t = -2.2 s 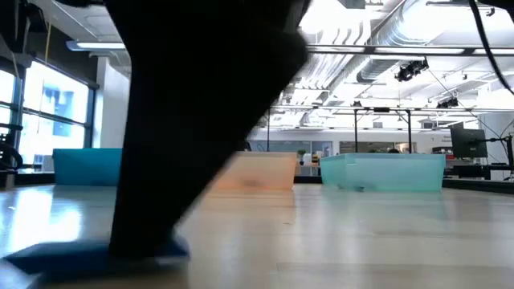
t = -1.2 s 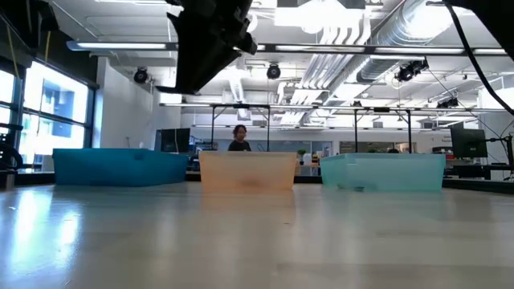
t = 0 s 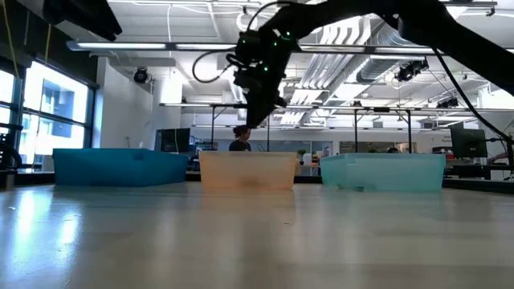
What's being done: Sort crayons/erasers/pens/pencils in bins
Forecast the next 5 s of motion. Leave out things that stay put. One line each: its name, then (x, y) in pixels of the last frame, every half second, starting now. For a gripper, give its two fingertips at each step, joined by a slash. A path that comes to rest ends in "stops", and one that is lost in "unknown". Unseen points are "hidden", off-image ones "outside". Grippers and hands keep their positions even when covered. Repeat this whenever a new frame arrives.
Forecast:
robot's left gripper: (115, 40)/(120, 34) (146, 45)/(152, 40) (154, 50)/(161, 46) (155, 56)/(161, 50) (158, 61)/(163, 56) (159, 58)/(162, 49) (139, 57)/(139, 55) (140, 44)/(140, 44) (140, 47)/(140, 47) (142, 49)/(142, 49) (143, 55)/(143, 55)
robot's right gripper: (248, 125)/(251, 126) (249, 153)/(252, 154) (248, 172)/(251, 172) (247, 174)/(251, 175) (250, 150)/(255, 153) (246, 88)/(252, 94) (244, 32)/(249, 41) outside outside outside outside

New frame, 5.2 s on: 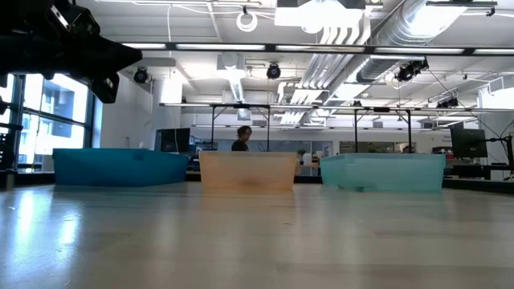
robot's right gripper: outside outside (398, 21)/(390, 38) (412, 51)/(403, 68) (413, 70)/(405, 86) (409, 89)/(405, 102) (410, 92)/(407, 107) stops

